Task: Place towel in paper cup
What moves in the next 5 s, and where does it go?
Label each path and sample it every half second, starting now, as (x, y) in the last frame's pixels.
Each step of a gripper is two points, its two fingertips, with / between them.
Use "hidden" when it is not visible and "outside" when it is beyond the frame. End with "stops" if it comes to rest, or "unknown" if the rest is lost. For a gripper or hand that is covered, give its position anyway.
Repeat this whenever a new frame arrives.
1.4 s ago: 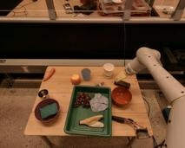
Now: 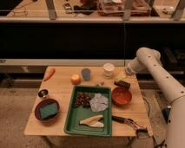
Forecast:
light blue-grey towel: (99, 103) (99, 103) (99, 103) (99, 103) (99, 103) (99, 103) (99, 103) (99, 103) (98, 101) (100, 91) (101, 84)
robot's right gripper: (125, 75)/(116, 82) (125, 75)/(116, 82) (122, 76)/(113, 84) (112, 85)/(105, 98) (104, 92)/(101, 108) (102, 91)/(99, 106) (100, 94)/(98, 108) (99, 97)/(98, 109) (98, 101)/(98, 103) (100, 94)/(100, 95) (102, 86)/(102, 87)

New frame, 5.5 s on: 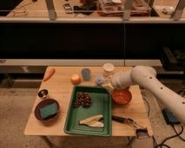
light blue-grey towel: (103, 82) (112, 73) (123, 69) (120, 66) (116, 63) (112, 62) (109, 61) (109, 60) (109, 60) (108, 61) (106, 67)
robot's right gripper: (104, 84)/(104, 85) (112, 75)/(111, 75) (124, 71)/(123, 72) (122, 68)/(121, 69) (118, 65)/(117, 65) (111, 64)/(110, 65) (109, 63)/(109, 64) (110, 61)/(109, 62) (112, 59)/(107, 65) (114, 57)/(105, 69) (114, 58)/(105, 69)

